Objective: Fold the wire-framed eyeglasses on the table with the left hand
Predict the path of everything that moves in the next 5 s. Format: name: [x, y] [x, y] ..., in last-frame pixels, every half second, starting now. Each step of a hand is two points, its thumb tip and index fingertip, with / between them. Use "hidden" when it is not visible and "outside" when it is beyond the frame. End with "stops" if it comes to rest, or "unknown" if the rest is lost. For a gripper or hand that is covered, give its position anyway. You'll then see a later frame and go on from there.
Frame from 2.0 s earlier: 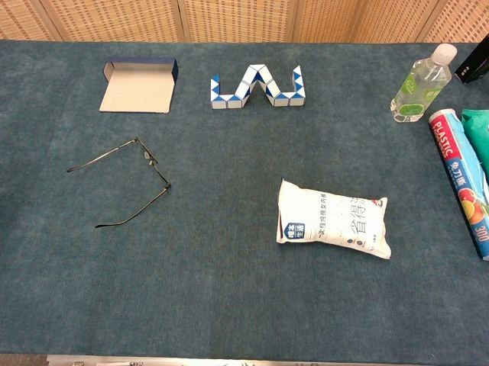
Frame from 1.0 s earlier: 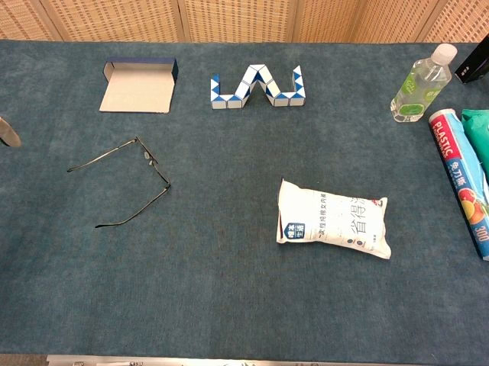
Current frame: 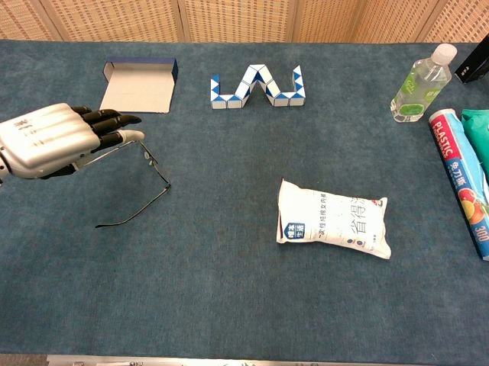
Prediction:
wire-framed eyeglasses: [125, 180] [125, 180] [125, 180] [125, 180] [125, 180] [115, 185] [99, 193] [90, 199] [83, 204] stops
left robot hand: [91, 151]/[144, 136] [116, 147]/[158, 145] [139, 145]/[180, 140] [134, 142]/[173, 138] [111, 143]/[147, 140] [93, 149]/[131, 145] [70, 154]/[110, 152] [55, 161]/[95, 159] [40, 167]/[81, 165] [40, 163]/[81, 162] [29, 162]/[52, 172]

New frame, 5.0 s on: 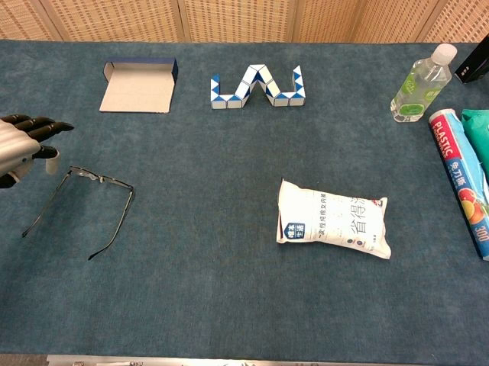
wire-framed eyeglasses: [83, 204] [83, 204] [83, 204] [83, 204] [82, 203] [80, 197] [88, 181] [115, 147] [106, 153] stops
left robot hand: [29, 162]/[52, 172] [45, 163]/[68, 180] [53, 160]/[75, 177] [57, 164]/[78, 182] [62, 161]/[84, 179] [70, 158]/[90, 174] [84, 156]/[103, 173] [96, 153]/[115, 170] [89, 143]/[115, 156] [66, 122]/[108, 107] [46, 133]/[77, 76]

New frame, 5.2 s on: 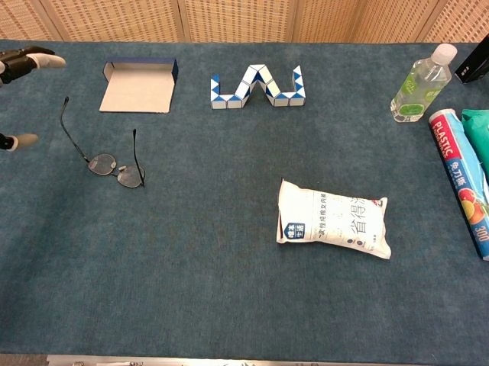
wire-framed eyeglasses: [106, 153] [106, 153] [106, 153] [106, 153] [106, 153] [106, 153] [106, 153] [106, 153] [110, 154] [119, 158] [122, 160]
left robot hand: [37, 138]/[65, 63] [0, 137]/[24, 58] [0, 152]/[14, 81] [0, 155]/[14, 91] [2, 126]/[7, 62] [14, 111]/[23, 46] [26, 112]/[36, 49] [48, 119]/[57, 57] [65, 129]/[77, 67] [75, 137]/[90, 74] [73, 125]/[85, 61]

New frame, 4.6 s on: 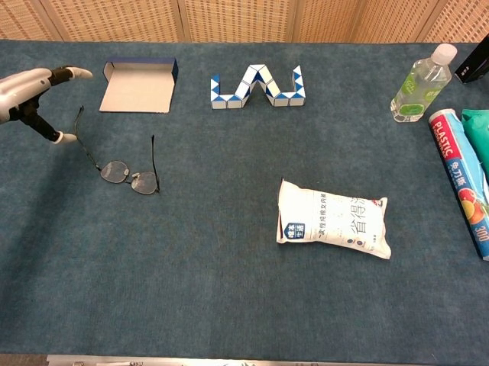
wire-framed eyeglasses: [121, 159] [123, 160] [126, 162] [132, 167] [142, 176] [152, 182] [155, 184] [157, 188] [160, 193] stops
left robot hand: [76, 138]/[92, 75] [72, 121]/[84, 57] [83, 119]/[95, 54] [96, 124]/[110, 58] [104, 136]/[122, 69] [106, 144]/[126, 75] [103, 139]/[121, 68] [115, 148]/[134, 77] [134, 165]/[155, 94] [147, 177]/[169, 106] [153, 182]/[174, 114]

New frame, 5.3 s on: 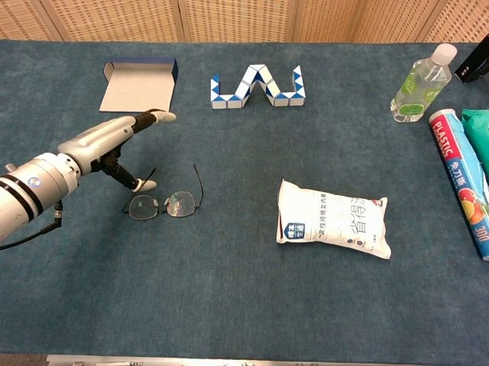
left robot hand: [156, 184]/[176, 117] [144, 166]/[162, 94] [133, 155]/[152, 84] [132, 155]/[157, 92] [142, 163]/[171, 105] [150, 166]/[180, 109] [149, 165]/[178, 108] [145, 163]/[174, 107] [151, 172]/[179, 118] [155, 182]/[182, 131] [154, 188]/[180, 138]

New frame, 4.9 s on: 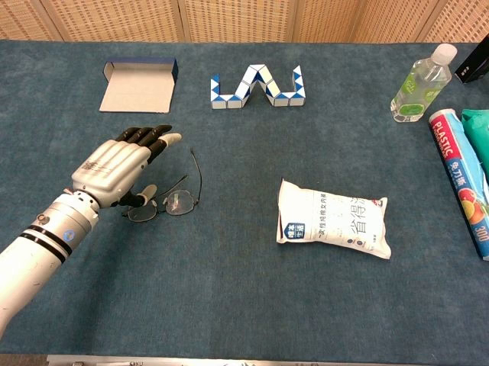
wire-framed eyeglasses: [166, 194] [161, 196] [156, 197] [156, 197] [156, 197] [156, 197] [156, 197] [154, 197] [151, 201] [151, 204] [151, 206]
left robot hand: [155, 187]/[181, 136] [151, 191]/[176, 142] [146, 194]/[170, 145] [149, 163]/[174, 102] [164, 145]/[192, 71] [189, 150]/[220, 74] [198, 153]/[231, 81] [184, 156]/[216, 89] [164, 164]/[192, 98] [154, 167]/[180, 102] [147, 176]/[171, 115]

